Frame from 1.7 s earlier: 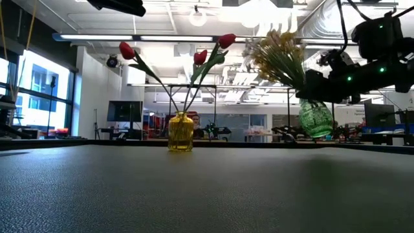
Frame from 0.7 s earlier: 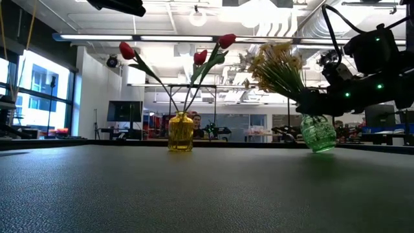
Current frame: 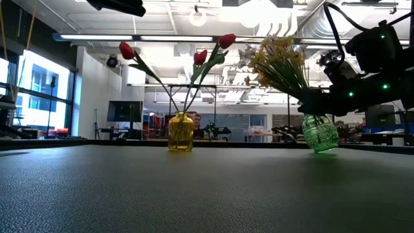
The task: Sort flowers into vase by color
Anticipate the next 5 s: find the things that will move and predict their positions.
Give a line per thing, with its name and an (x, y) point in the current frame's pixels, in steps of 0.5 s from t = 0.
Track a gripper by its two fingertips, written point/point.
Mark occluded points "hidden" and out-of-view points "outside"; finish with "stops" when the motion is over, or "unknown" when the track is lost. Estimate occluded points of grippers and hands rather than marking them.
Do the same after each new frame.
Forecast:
green glass vase: (319, 130) (320, 130) (320, 131) (318, 131) (317, 131) (316, 131) (316, 131) (305, 117) (310, 120) (312, 126) (314, 131)
yellow and white flower bunch: (283, 71) (288, 69) (296, 67) (309, 62) (307, 68) (299, 69) (302, 66) (289, 53) (296, 57) (301, 63) (304, 67)
right gripper: (298, 109)/(305, 111) (299, 113)/(307, 115) (299, 116)/(309, 117) (299, 116)/(309, 117) (298, 115)/(307, 116) (296, 115)/(305, 116) (297, 115)/(306, 116) (287, 103)/(296, 104) (293, 106)/(301, 107) (294, 113)/(303, 114) (295, 119)/(305, 119)

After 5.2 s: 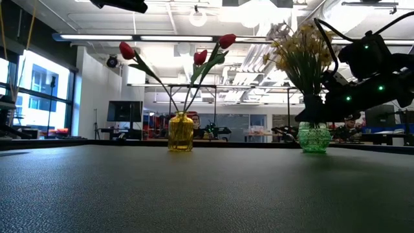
green glass vase: (314, 131) (312, 131) (308, 131) (304, 131) (302, 131) stops
yellow and white flower bunch: (304, 67) (303, 67) (298, 66) (290, 68) (284, 68) (282, 69) (285, 70) (287, 71) (285, 73) (276, 74) (289, 72)
right gripper: (295, 119)/(305, 119) (293, 117)/(303, 118) (288, 119)/(299, 119) (285, 122)/(296, 121) (282, 120)/(293, 120) (281, 120)/(292, 120) (281, 121)/(292, 120) (280, 122)/(292, 121) (282, 130)/(294, 127) (286, 136)/(300, 132) (297, 147)/(315, 142)

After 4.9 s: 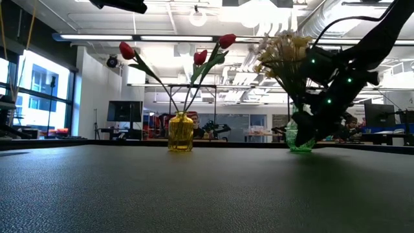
red tulip: hidden hidden hidden hidden hidden hidden hidden (5, 145) (12, 146) (17, 147) (17, 147)
right gripper: (297, 146)/(314, 141) (300, 149)/(318, 145) (302, 151)/(322, 149) (305, 153)/(325, 153) (273, 102)/(287, 114) (252, 99)/(265, 115) (222, 117)/(240, 130) (203, 120)/(224, 131) stops

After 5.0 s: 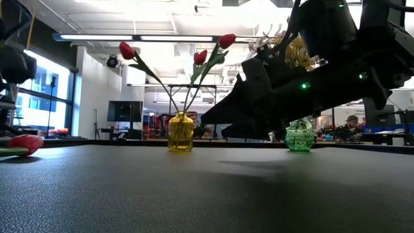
red tulip: (17, 147) (25, 147) (135, 54) (184, 42) (188, 50) (188, 55) (188, 62) (192, 66) (186, 69) (189, 66) (190, 66)
left gripper: outside outside (149, 47)/(145, 44) outside (190, 13)/(188, 11) (193, 25)/(191, 23) (195, 35)/(192, 33) (195, 28)/(188, 31) (175, 6)/(177, 0) outside (125, 0)/(116, 0)
right gripper: (201, 118)/(221, 133) (201, 116)/(222, 129) (247, 32)/(261, 58) (260, 25)/(275, 50) (256, 37)/(272, 61) (256, 38)/(272, 62) (256, 38)/(272, 62) (256, 38)/(272, 62) (259, 23)/(271, 53) (304, 4)/(296, 31) (331, 5)/(316, 24)

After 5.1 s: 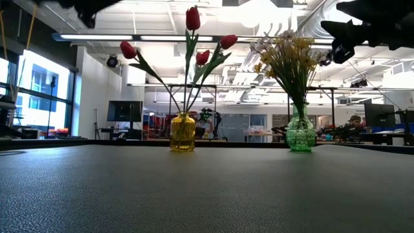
left gripper: (125, 0)/(116, 0) (105, 35)/(101, 25) (108, 44)/(104, 38) (110, 54)/(108, 51) (110, 56)/(108, 54) (108, 56)/(106, 54) (100, 52)/(98, 49) stops
right gripper: (336, 6)/(320, 24) (341, 6)/(325, 23) (349, 12)/(334, 27) (358, 17)/(343, 30) (352, 30)/(342, 40) (349, 37)/(341, 46) (349, 38)/(340, 47) (345, 41)/(337, 49) (334, 48)/(329, 55) (324, 55)/(321, 60) (320, 58)/(318, 63)

